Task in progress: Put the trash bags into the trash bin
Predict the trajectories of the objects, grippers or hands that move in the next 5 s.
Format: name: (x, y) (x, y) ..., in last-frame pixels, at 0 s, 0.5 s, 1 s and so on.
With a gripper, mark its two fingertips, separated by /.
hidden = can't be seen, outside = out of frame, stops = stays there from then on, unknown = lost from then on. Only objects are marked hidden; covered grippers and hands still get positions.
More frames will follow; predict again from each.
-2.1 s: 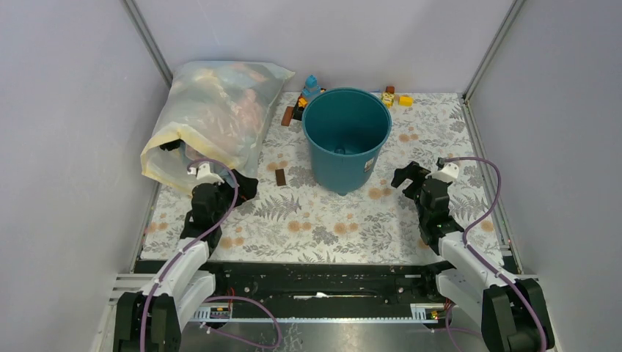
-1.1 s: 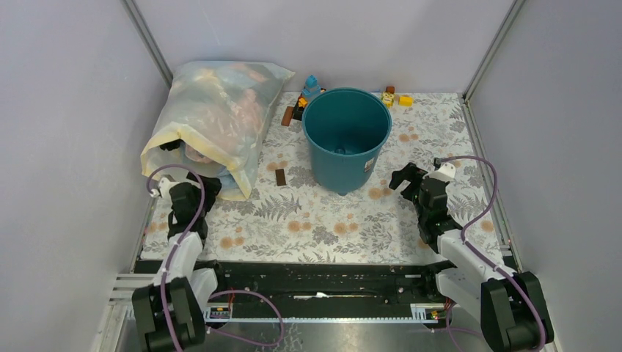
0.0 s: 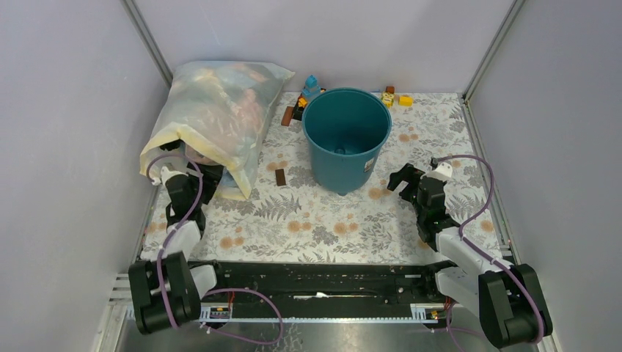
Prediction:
light blue plastic bag: (220, 176) (220, 176) (218, 176) (211, 178) (231, 167) (254, 167) (287, 187) (346, 206) (357, 193) (335, 182) (326, 186)
teal trash bin: (346, 139) (346, 139) (346, 139) (346, 139) (346, 139) (341, 132) (341, 132) (342, 132) (346, 126) (343, 120) (341, 120)
robot's left gripper: (213, 183)/(221, 166) (211, 184)/(217, 170) (219, 174)/(219, 174) (197, 170)/(197, 170) (227, 153)/(227, 153) (233, 149)/(233, 149) (273, 160)/(273, 160) (348, 186)/(348, 186) (356, 162)/(356, 162) (334, 154)/(334, 154) (315, 161)/(315, 161)
robot's right gripper: (392, 174)/(415, 183) (392, 174)/(414, 183) (391, 174)/(414, 184) (390, 175)/(412, 183) (365, 177)/(386, 178) (344, 178)/(364, 176) (345, 178)/(365, 174) (358, 176)/(379, 172) (374, 172)/(398, 173) (352, 184)/(371, 177) (333, 188)/(348, 180)

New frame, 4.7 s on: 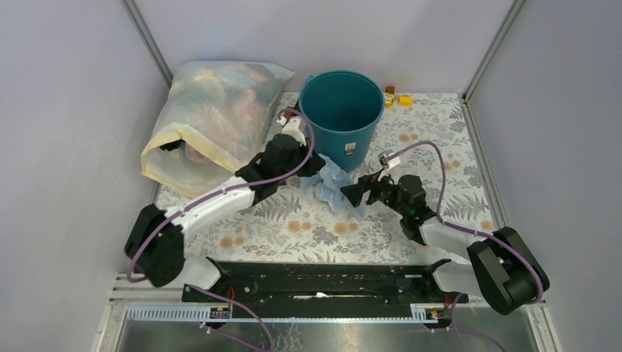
light blue plastic bag: (331, 185) (321, 186) (317, 183) (315, 180) (312, 180) (319, 185) (323, 187) (321, 185) (323, 185) (314, 182) (315, 182)
robot's left gripper: (325, 161)/(325, 161) (309, 169)/(309, 169) (305, 172)/(305, 172) (275, 170)/(275, 170) (267, 170)/(267, 170) (285, 171)/(285, 171) (289, 174)/(289, 174) (283, 177)/(283, 177) (285, 175)/(285, 175) (275, 173)/(275, 173) (283, 173)/(283, 173)
robot's right gripper: (341, 188)/(358, 178) (330, 192)/(345, 183) (322, 195)/(334, 187) (353, 177)/(353, 177) (366, 172)/(369, 172) (340, 185)/(361, 177) (348, 180)/(366, 176) (352, 182)/(371, 180) (352, 181)/(370, 182) (354, 178)/(370, 184) (347, 181)/(362, 187)

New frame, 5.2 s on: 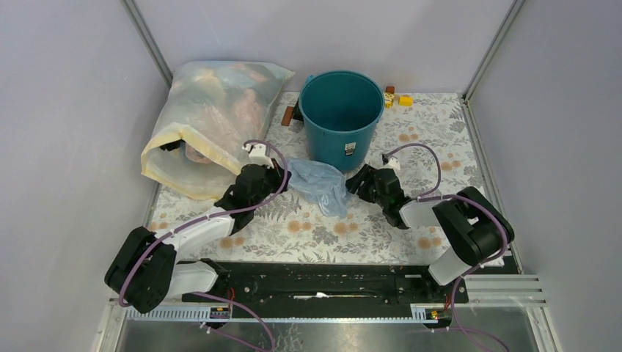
light blue plastic bag: (322, 184) (324, 185) (326, 183) (331, 182) (336, 179) (337, 180) (342, 174) (360, 167) (375, 187) (369, 187) (364, 188)
robot's left gripper: (290, 172)/(290, 172) (286, 171)/(286, 171) (281, 173)/(282, 173) (279, 171)/(293, 171) (303, 178)/(320, 191) (309, 181)/(324, 191) (319, 182)/(333, 188) (304, 188)/(323, 194) (308, 178)/(327, 191) (327, 193)/(339, 211) (318, 185)/(338, 196)
robot's right gripper: (347, 181)/(359, 186) (362, 175)/(362, 175) (376, 173)/(376, 173) (372, 170)/(372, 170) (342, 150)/(342, 150) (337, 156)/(337, 156) (342, 143)/(342, 143) (379, 111)/(379, 111) (373, 125)/(373, 125) (368, 128)/(368, 128) (353, 136)/(353, 136)

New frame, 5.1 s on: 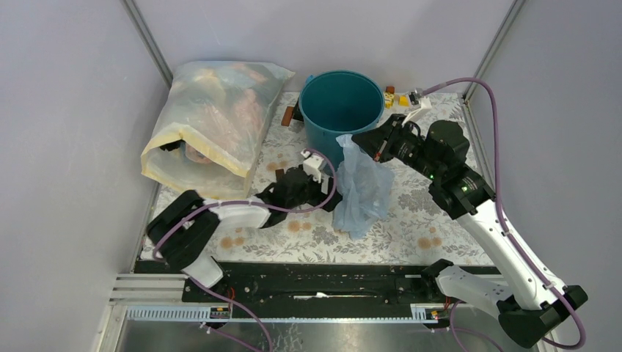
light blue plastic bag: (363, 189) (368, 190) (362, 185) (348, 179) (341, 180) (342, 179) (339, 179) (334, 179) (332, 184) (328, 186) (327, 190)
robot's left gripper: (322, 187)/(342, 197) (335, 195)/(350, 208) (342, 200)/(342, 200) (319, 185)/(319, 185) (316, 187)/(316, 187) (317, 188)/(317, 188) (318, 187)/(318, 187) (297, 181)/(297, 181) (280, 178)/(280, 178) (260, 176)/(281, 170) (271, 180)/(296, 177)
robot's right gripper: (353, 136)/(353, 136) (365, 134)/(365, 134) (377, 135)/(377, 135) (384, 137)/(402, 139) (377, 187)/(392, 191) (358, 213)/(369, 217) (355, 211)/(355, 211) (385, 195)/(385, 195) (410, 206)/(410, 206) (398, 192)/(398, 192) (382, 180)/(382, 180)

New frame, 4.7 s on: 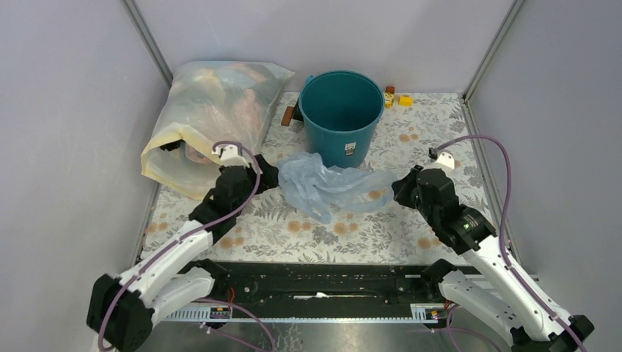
light blue plastic bag: (328, 186) (326, 192) (320, 190) (318, 190) (317, 191) (320, 190) (329, 190) (329, 189) (323, 197) (319, 204) (322, 217)
robot's left gripper: (253, 175)/(276, 168) (292, 195)/(320, 198) (282, 224)/(315, 228) (291, 248)/(320, 251) (311, 250)/(334, 251) (323, 234)/(324, 234) (306, 210)/(306, 210) (306, 180)/(306, 180) (310, 178)/(310, 178) (315, 186)/(315, 186) (313, 180)/(315, 181)
robot's right gripper: (394, 184)/(394, 184) (378, 173)/(378, 173) (374, 172)/(374, 172) (373, 177)/(373, 177) (373, 177)/(373, 177) (374, 177)/(374, 177) (395, 181)/(395, 181) (386, 185)/(397, 185) (353, 191)/(373, 182) (324, 194)/(336, 177) (327, 185)/(327, 185)

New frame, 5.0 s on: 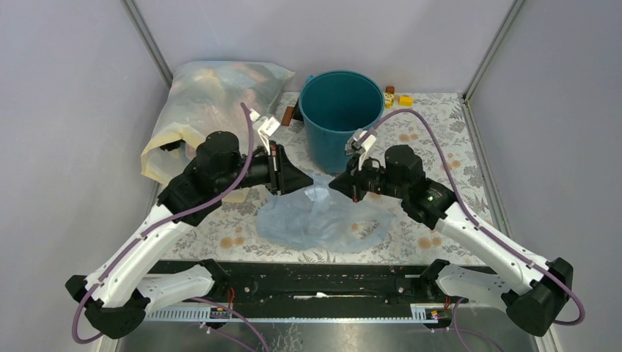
light blue plastic bag: (323, 218) (362, 196) (376, 199) (373, 199) (359, 205) (351, 215) (348, 221) (348, 216) (347, 221) (353, 232) (355, 234)
robot's left gripper: (310, 177)/(313, 179) (285, 163)/(307, 171) (321, 183)/(348, 202) (313, 181)/(340, 196) (299, 193)/(299, 193) (292, 215)/(292, 215) (294, 221)/(294, 221) (279, 217)/(279, 217) (262, 207)/(262, 207) (277, 211)/(277, 211) (279, 211)/(279, 211)
robot's right gripper: (329, 183)/(329, 183) (372, 143)/(372, 143) (362, 155)/(362, 155) (355, 160)/(355, 160) (345, 169)/(363, 167) (370, 176)/(399, 180) (368, 182)/(390, 184) (399, 180)/(399, 180) (436, 189)/(440, 192) (378, 179)/(395, 180) (363, 184)/(375, 183)

